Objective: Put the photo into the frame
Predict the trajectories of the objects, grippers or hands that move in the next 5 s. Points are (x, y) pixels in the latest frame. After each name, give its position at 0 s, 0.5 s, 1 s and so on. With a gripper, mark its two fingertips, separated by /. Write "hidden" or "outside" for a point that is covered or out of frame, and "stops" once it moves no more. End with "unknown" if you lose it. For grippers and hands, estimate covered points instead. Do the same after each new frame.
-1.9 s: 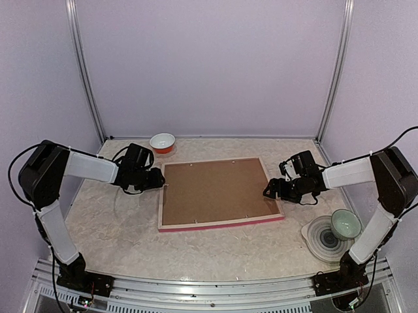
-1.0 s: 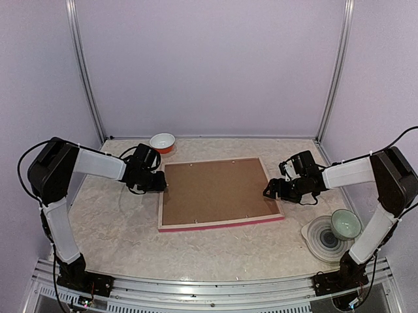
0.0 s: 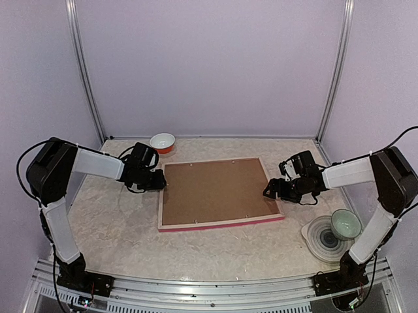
robot's left gripper: (159, 185)/(166, 184) (160, 185)/(167, 184) (160, 185)/(167, 185) (161, 185)/(166, 184) (160, 184)/(167, 183) (160, 177)/(169, 175) (160, 182)/(168, 181) stops

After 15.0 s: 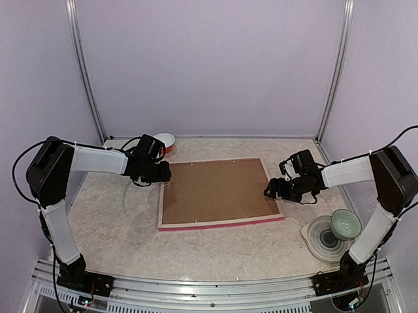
robot's left gripper: (159, 176)/(170, 175) (159, 186)/(170, 186) (159, 185)/(167, 185) (159, 184)/(166, 184) (153, 187)/(165, 187) (153, 188)/(165, 187) stops
robot's right gripper: (265, 193)/(282, 196) (265, 193)/(283, 196) (265, 193)/(283, 196) (265, 193)/(283, 196) (268, 192)/(285, 194) (267, 184)/(281, 186) (266, 188)/(279, 189) (265, 186)/(279, 188) (265, 188)/(276, 189) stops

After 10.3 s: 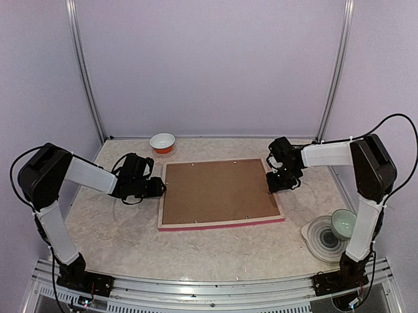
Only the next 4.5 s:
robot's left gripper: (155, 190)/(165, 188) (145, 186)/(161, 183) (171, 175)/(193, 181) (216, 192)/(228, 215) (226, 206)/(231, 228) (225, 219)/(228, 235) (226, 220)/(228, 228) (227, 224)/(228, 228) stops
robot's right gripper: (270, 190)/(277, 188) (272, 182)/(289, 181) (277, 183)/(297, 185) (276, 188)/(296, 192) (279, 184)/(299, 188) (279, 184)/(298, 188) (279, 184)/(297, 189) (279, 186)/(297, 192) (275, 193)/(291, 200) (272, 196)/(284, 205)

